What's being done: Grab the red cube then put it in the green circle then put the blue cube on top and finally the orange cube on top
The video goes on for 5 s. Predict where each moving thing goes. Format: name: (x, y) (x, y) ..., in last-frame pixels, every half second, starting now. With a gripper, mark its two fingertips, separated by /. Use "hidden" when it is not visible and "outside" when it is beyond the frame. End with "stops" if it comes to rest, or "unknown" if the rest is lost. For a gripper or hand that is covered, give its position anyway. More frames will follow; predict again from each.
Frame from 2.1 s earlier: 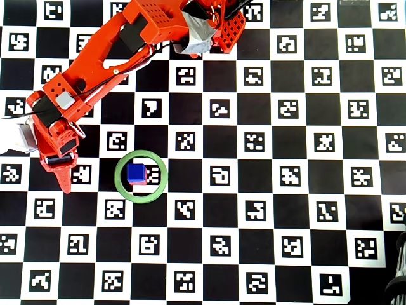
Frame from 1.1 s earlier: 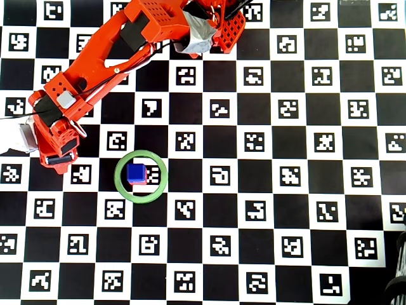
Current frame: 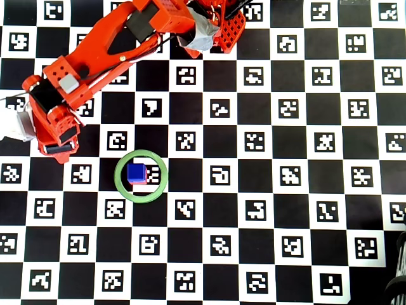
red robot gripper: (65, 160)/(65, 144) (76, 152)/(77, 135) (103, 154)/(106, 136) (145, 169)/(146, 150) (143, 173)/(143, 154) (139, 176)/(140, 158) (135, 179)/(136, 161) stops

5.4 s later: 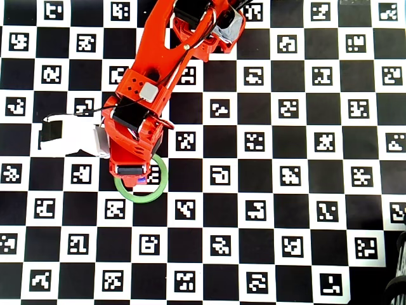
red robot gripper: (133, 181)/(135, 163) (133, 181)/(135, 163) (133, 181)/(135, 163) (132, 186)/(135, 162) (132, 193)/(135, 162) (131, 199)/(135, 162) (138, 199)/(136, 159) (136, 186)/(140, 146) (164, 137)/(166, 126) (195, 133)/(190, 129) (207, 121)/(200, 121)

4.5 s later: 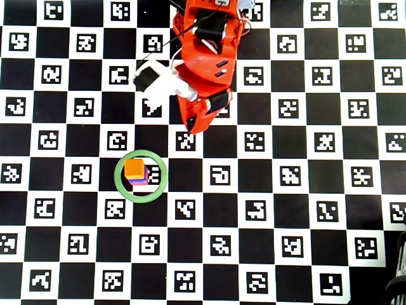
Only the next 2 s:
red robot gripper: (195, 133)/(190, 129) (207, 121)/(200, 121) (211, 114)/(204, 113) (211, 109)/(204, 109) (208, 108)/(200, 109)

